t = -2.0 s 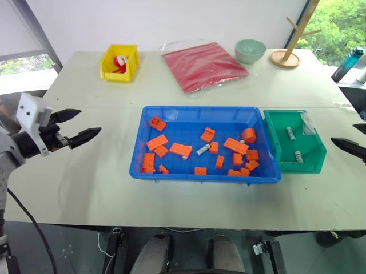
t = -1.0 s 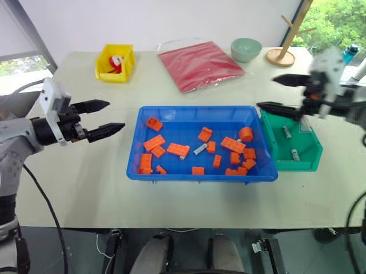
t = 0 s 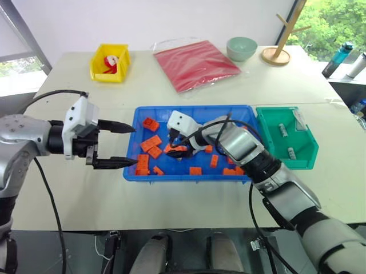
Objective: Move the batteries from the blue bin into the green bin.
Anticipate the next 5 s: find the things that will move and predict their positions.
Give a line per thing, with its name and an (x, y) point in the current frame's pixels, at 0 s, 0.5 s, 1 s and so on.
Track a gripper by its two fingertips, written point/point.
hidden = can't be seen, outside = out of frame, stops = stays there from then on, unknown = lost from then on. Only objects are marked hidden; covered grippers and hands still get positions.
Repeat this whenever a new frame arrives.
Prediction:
grey battery: (182, 154) (181, 155) (180, 153) (180, 153) (182, 152) (183, 150) (284, 111) (280, 138) hidden hidden hidden
grey battery: (197, 149) (196, 149) (195, 149) (195, 148) (196, 148) hidden (198, 148) (197, 148) (197, 148) (197, 148) (198, 131)
long orange brick: (175, 149) (168, 144) (163, 129) (164, 127) stops
left gripper: (136, 131)/(138, 162) (138, 127)/(140, 157) (144, 128)/(146, 158) (149, 127)/(152, 159) (153, 128)/(155, 159) (156, 126)/(157, 157) (161, 127)/(162, 158) (166, 126)/(166, 155) (163, 126)/(164, 157) (158, 126)/(161, 158) (161, 123)/(164, 154)
right gripper: (170, 135)/(166, 154) (166, 136)/(162, 149) (164, 124)/(155, 139) (187, 133)/(177, 153) (186, 141)/(177, 160) (185, 144)/(178, 157) (278, 110)/(273, 115) (289, 95)/(267, 108) (199, 127)/(202, 154) (190, 139)/(193, 155) (195, 128)/(194, 136)

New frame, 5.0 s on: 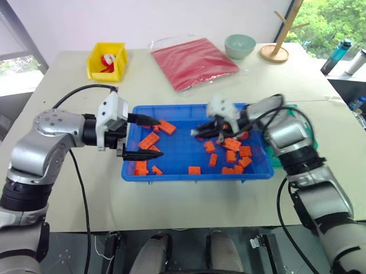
grey battery: hidden (282, 138) (277, 156) (278, 156) hidden hidden hidden hidden hidden hidden (284, 159)
grey battery: (198, 131) (285, 128) (280, 134) hidden hidden hidden hidden hidden (281, 134) (283, 135) (286, 136)
grey battery: hidden (237, 143) (238, 144) hidden hidden hidden (242, 147) (241, 146) (241, 145) (241, 145) (264, 111)
long orange brick: (166, 127) (169, 126) (170, 126) (172, 126) (172, 126) (172, 126) (172, 126) (172, 126) stops
long orange brick: (229, 143) (231, 143) (232, 143) (234, 143) (216, 143) (194, 142) (173, 142) stops
left gripper: (161, 123)/(164, 154) (161, 121)/(164, 151) (165, 122)/(166, 151) (161, 125)/(163, 154) (161, 124)/(164, 153) (162, 122)/(165, 151) (162, 120)/(166, 150) (164, 120)/(167, 150) (168, 119)/(170, 149) (167, 119)/(169, 149) (163, 118)/(165, 147)
right gripper: (195, 128)/(194, 136) (289, 121)/(282, 126) (260, 99)/(244, 118) (233, 127)/(218, 146) (224, 130)/(211, 148) (215, 124)/(201, 143) (205, 118)/(192, 137) (228, 126)/(215, 145) (236, 131)/(225, 150) (232, 138)/(226, 149) (253, 107)/(247, 112)

